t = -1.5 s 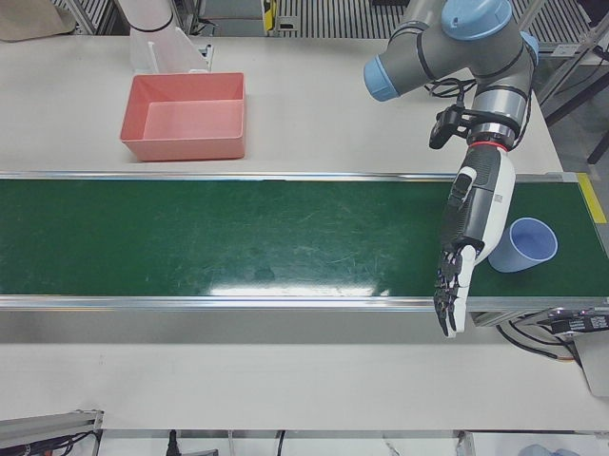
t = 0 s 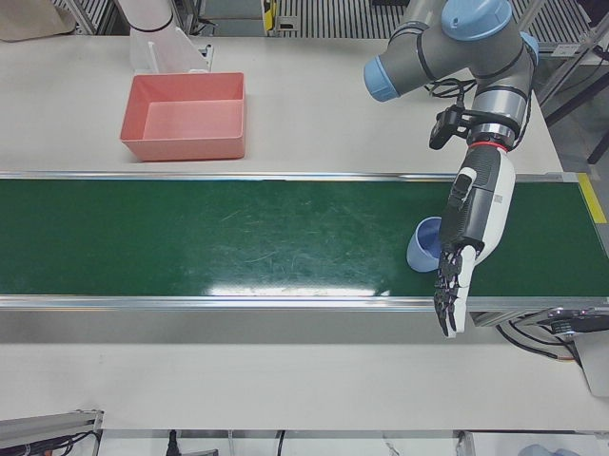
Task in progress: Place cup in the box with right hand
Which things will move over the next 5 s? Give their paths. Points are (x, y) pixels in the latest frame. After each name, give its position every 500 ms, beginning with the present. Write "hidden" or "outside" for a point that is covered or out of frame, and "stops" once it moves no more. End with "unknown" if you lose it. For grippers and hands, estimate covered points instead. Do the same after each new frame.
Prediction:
blue plastic cup: (433, 244) (403, 244) (373, 244) (343, 244) (312, 243) (281, 243) (250, 243) (219, 243) (187, 243) (156, 242) (125, 242)

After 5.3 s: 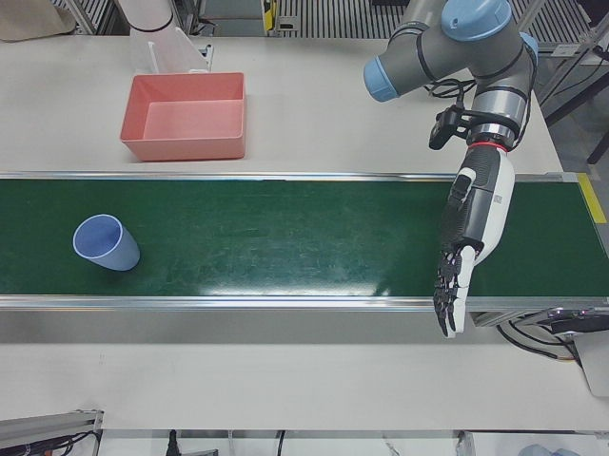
blue plastic cup: (106, 242) (76, 242) (46, 242) (17, 242) (4, 242) (0, 242) hidden hidden hidden hidden hidden

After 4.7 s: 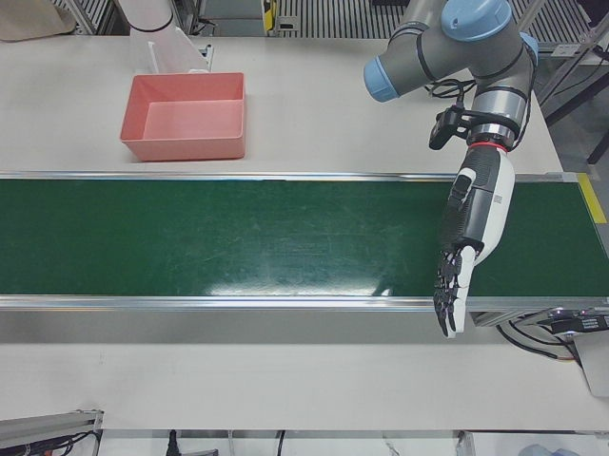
blue plastic cup: hidden hidden hidden hidden hidden hidden (0, 61) (46, 70) (100, 82) (126, 90) (142, 98)

